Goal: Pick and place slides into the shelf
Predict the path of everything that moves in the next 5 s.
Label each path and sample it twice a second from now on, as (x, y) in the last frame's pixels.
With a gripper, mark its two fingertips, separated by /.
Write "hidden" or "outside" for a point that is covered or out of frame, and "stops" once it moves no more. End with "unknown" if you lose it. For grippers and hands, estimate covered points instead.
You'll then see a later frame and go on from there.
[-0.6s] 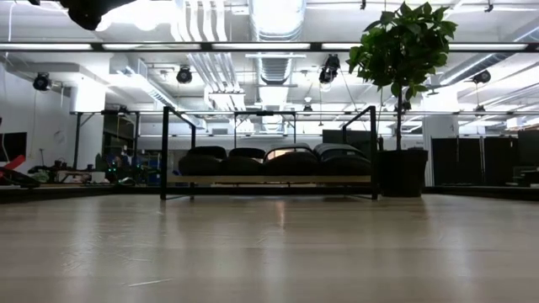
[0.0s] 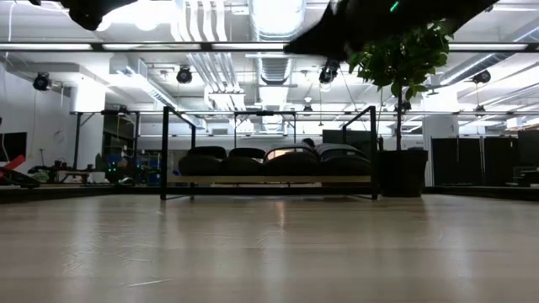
robot's left gripper: outside outside outside (141, 6)/outside (142, 13)/(139, 5) (140, 16)/(137, 6) (134, 35)/(133, 34) (122, 45)/(122, 45) (124, 72)/(124, 72) stops
robot's right gripper: (283, 49)/(283, 49) (352, 15)/(352, 15) (414, 42)/(414, 42) (426, 57)/(426, 57) (415, 74)/(415, 74) (413, 89)/(413, 89) (413, 88)/(413, 88) (413, 88)/(413, 88) (413, 89)/(413, 89) (419, 83)/(419, 83) (420, 82)/(420, 82)

